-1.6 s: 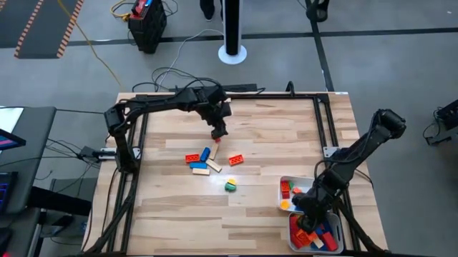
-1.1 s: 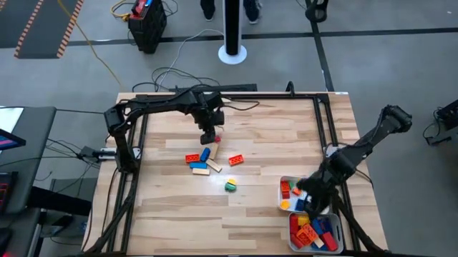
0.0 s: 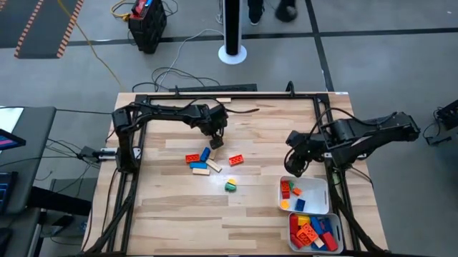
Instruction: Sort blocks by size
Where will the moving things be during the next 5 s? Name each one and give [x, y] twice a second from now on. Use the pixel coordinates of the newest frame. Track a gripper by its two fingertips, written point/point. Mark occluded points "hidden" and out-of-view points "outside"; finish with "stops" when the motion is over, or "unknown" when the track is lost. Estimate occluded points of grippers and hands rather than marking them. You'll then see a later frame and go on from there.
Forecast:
robot's left gripper: [215, 130]/[219, 141] [214, 134]/[216, 141] [218, 136]/[219, 141] [237, 145]/[237, 147] [250, 149]/[248, 151] [250, 143]/[248, 145] [249, 144]/[247, 145] [253, 141]/[250, 142] [251, 131]/[248, 132] [230, 134]/[232, 140] [221, 149]/[222, 159]
robot's right gripper: [286, 166]/[289, 159] [281, 161]/[285, 155] [275, 162]/[279, 155] [252, 160]/[254, 150] [251, 150]/[252, 136] [252, 150]/[253, 135] [244, 151]/[245, 136] [245, 145]/[245, 138] [256, 152]/[256, 147] [291, 193]/[292, 189] [299, 199]/[303, 188]

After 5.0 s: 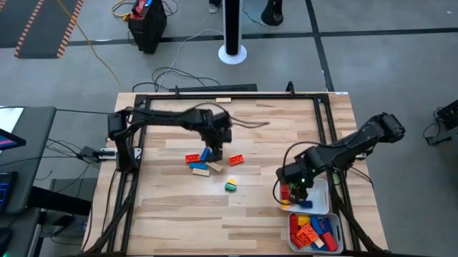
long orange brick: [236, 160] [236, 160] [236, 160] [239, 158] [242, 154] [244, 149] [245, 149] [245, 150] [245, 151] [269, 169] [291, 215]
robot's left gripper: [221, 149]/[222, 159] [236, 149]/[239, 159] [234, 153]/[237, 162] [233, 155]/[234, 160] [243, 156]/[241, 158] [246, 150]/[243, 151] [248, 151]/[245, 152] [250, 151]/[246, 152] [249, 152]/[246, 153] [250, 140]/[245, 141] [235, 136]/[237, 141]
robot's right gripper: [299, 199]/[303, 188] [286, 173]/[289, 163] [282, 168]/[286, 157] [278, 171]/[281, 160] [255, 162]/[257, 148] [247, 155]/[248, 141] [247, 154]/[246, 140] [243, 159]/[242, 146] [239, 156]/[238, 150] [261, 171]/[261, 166] [303, 230]/[305, 225]

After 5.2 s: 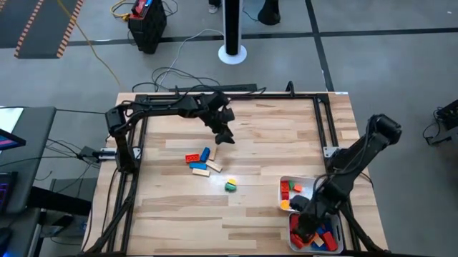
green brick: [230, 187] [230, 187] [230, 187] [230, 187] [230, 187] [230, 187] [239, 184] [262, 178] [275, 184] [286, 193] [298, 202]
robot's left gripper: [233, 137]/[234, 143] [225, 158]/[221, 167] [229, 173]/[226, 184] [236, 186]/[233, 196] [231, 186]/[228, 197] [228, 186]/[227, 193] [234, 183]/[234, 187] [262, 177]/[262, 181] [285, 183]/[284, 187] [290, 187]/[289, 193] [275, 164]/[274, 172]
robot's right gripper: [304, 234]/[308, 230] [307, 231]/[314, 224] [293, 185]/[298, 180] [312, 169]/[318, 162] [314, 167]/[320, 160] [313, 166]/[319, 160] [313, 165]/[319, 159] [314, 160]/[321, 155] [312, 153]/[319, 149] stops

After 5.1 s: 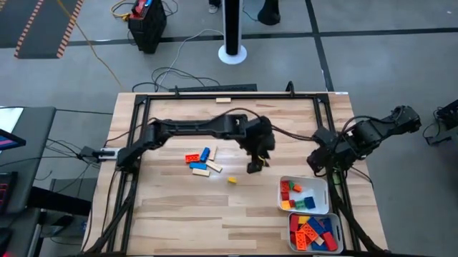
small yellow block: [232, 180] [232, 180] [232, 180] [232, 180] [232, 180] [232, 180] [252, 183] [272, 186] [288, 190] [283, 198] [283, 198]
robot's left gripper: [269, 159]/[268, 166] [243, 163]/[242, 169] [225, 171]/[225, 177] [232, 173]/[230, 185] [233, 173]/[231, 184] [234, 175]/[233, 184] [243, 172]/[243, 175] [275, 175]/[274, 178] [289, 187]/[289, 193] [253, 163]/[252, 174] [207, 153]/[211, 160]
robot's right gripper: [309, 158]/[316, 152] [305, 164]/[309, 156] [302, 169]/[307, 162] [298, 165]/[303, 158] [297, 166]/[301, 159] [297, 165]/[301, 160] [299, 165]/[304, 159] [307, 148]/[313, 145] [305, 143]/[311, 140] stops

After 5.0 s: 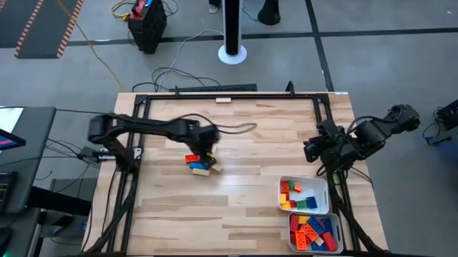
long dark blue brick: hidden hidden hidden hidden [239, 151] [271, 182] [281, 193] [291, 205] [299, 214] [279, 216] [248, 224]
robot's left gripper: [207, 153]/[211, 160] [200, 150]/[208, 156] [201, 152]/[209, 158] [210, 150]/[212, 152] [239, 152]/[240, 154] [275, 187]/[275, 190] [287, 205]/[286, 208] [289, 205]/[288, 209] [300, 217]/[299, 220] [299, 218]/[297, 224] [287, 201]/[285, 207]
robot's right gripper: [303, 142]/[309, 138] [303, 142]/[309, 138] [302, 142]/[308, 139] [302, 142]/[308, 139] [303, 139]/[309, 136] [309, 132]/[313, 130] [309, 130]/[313, 127] [301, 116]/[305, 115] [294, 114]/[297, 113] stops

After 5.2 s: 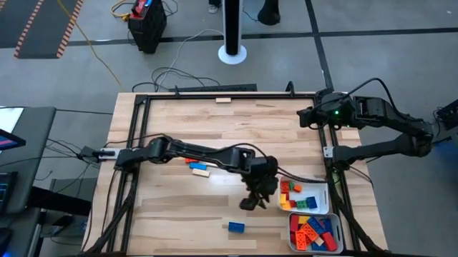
long dark blue brick: [236, 228] [236, 228] [236, 228] [236, 228] hidden [254, 184] [262, 171] [270, 158] [272, 154] [270, 154] [286, 176]
robot's left gripper: [268, 203]/[265, 208] [238, 211]/[236, 216] [231, 221]/[228, 233] [235, 222]/[231, 237] [241, 216]/[241, 222] [251, 188]/[252, 194] [261, 168]/[262, 175] [271, 158]/[270, 165] [271, 155]/[271, 162] [270, 150]/[270, 159] [241, 146]/[244, 162]
robot's right gripper: [297, 112]/[300, 112] [297, 113]/[300, 111] [291, 118]/[294, 117] [282, 127]/[286, 126] [287, 130]/[290, 129] [302, 153]/[303, 149] [283, 169]/[283, 158] [264, 163]/[268, 149] [261, 158]/[266, 145] [263, 154]/[266, 146] [277, 177]/[279, 171]

